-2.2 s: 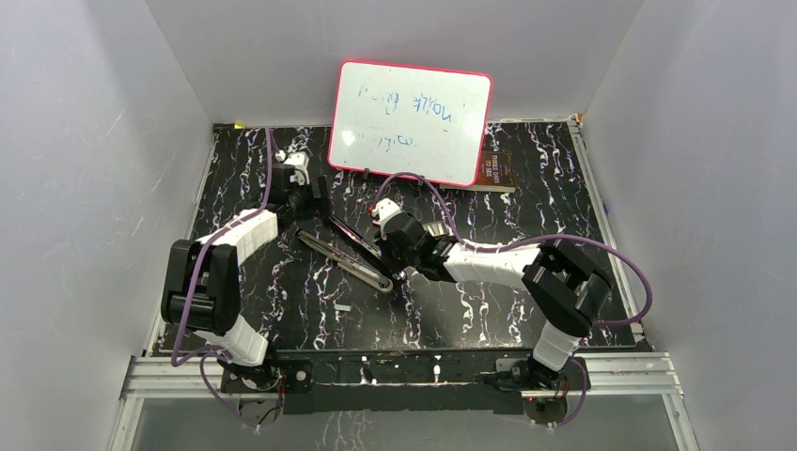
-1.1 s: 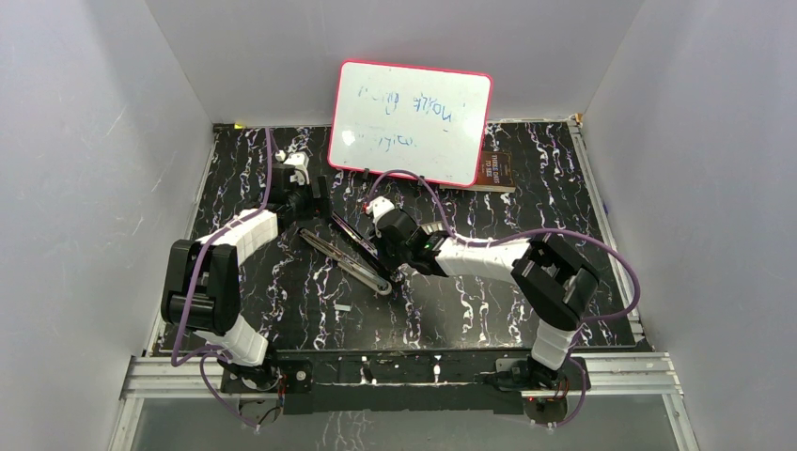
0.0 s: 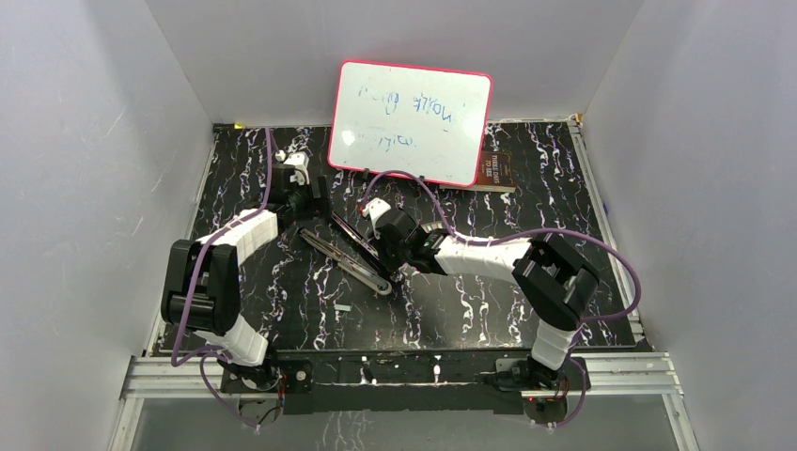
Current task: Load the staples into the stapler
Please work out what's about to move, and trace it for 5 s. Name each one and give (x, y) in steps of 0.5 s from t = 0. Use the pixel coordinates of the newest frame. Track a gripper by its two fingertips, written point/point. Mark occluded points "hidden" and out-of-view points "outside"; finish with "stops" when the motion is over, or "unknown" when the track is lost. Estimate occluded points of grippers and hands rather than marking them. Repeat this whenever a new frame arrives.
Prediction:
robot's right gripper: (382, 258)/(384, 256) (382, 258)/(384, 257) (382, 260)/(385, 257) (381, 260)/(387, 255) (381, 261)/(389, 255) (387, 258)/(395, 252) (396, 256)/(404, 250) (390, 257)/(398, 250) (392, 255)/(400, 248) (394, 251)/(403, 245) (388, 245)/(398, 238)

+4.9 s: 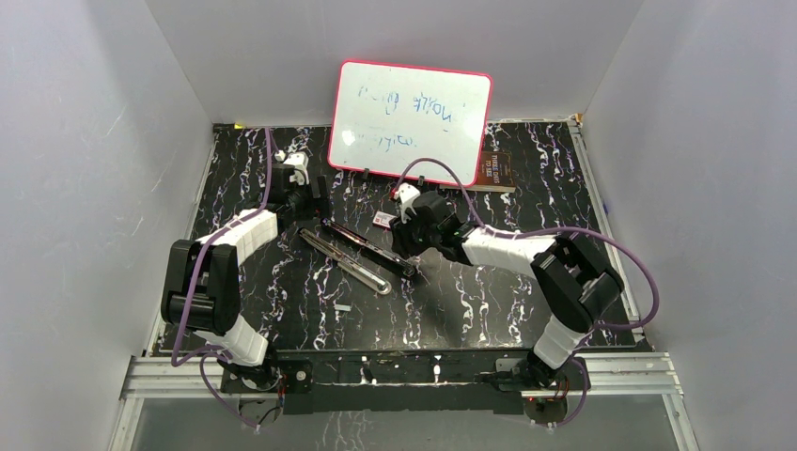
robot's right gripper: (393, 248)/(402, 241) (390, 245)/(399, 240) (389, 249)/(397, 246) (390, 252)/(396, 251) (392, 254)/(394, 254) (393, 237)/(395, 236) (387, 251)/(389, 249) (390, 251)/(392, 249) stops

